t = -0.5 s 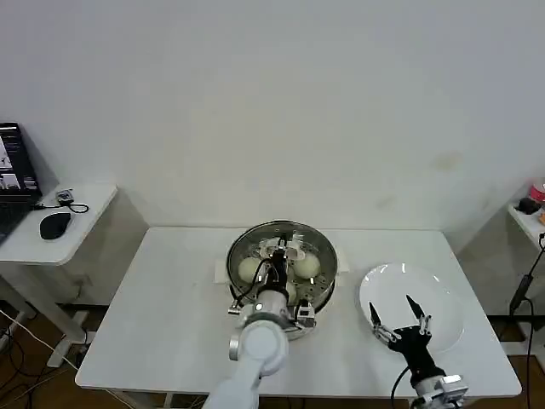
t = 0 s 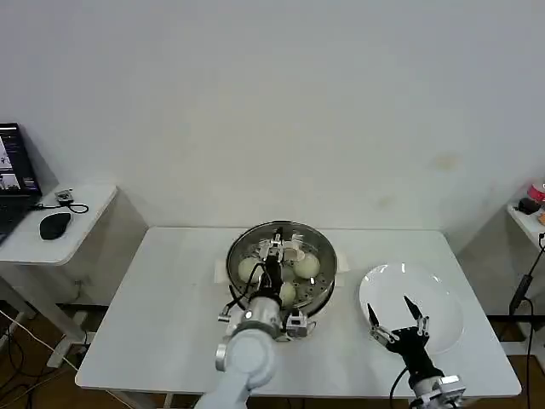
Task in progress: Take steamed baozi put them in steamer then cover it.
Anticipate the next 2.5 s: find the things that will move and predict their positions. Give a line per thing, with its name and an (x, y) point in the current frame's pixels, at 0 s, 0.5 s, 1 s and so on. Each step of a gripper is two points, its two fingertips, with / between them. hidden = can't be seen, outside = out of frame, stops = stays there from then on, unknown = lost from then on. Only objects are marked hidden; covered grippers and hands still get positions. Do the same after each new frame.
robot's left gripper: (286, 228)/(289, 250) (274, 236)/(279, 259) (224, 257)/(252, 277) (132, 297)/(172, 300) (109, 316)/(150, 314) (113, 320)/(153, 316)
robot's right gripper: (371, 300)/(403, 294) (374, 302)/(406, 296) (380, 303)/(412, 296) (376, 308)/(409, 301) (376, 311)/(408, 303) (371, 318)/(402, 311)

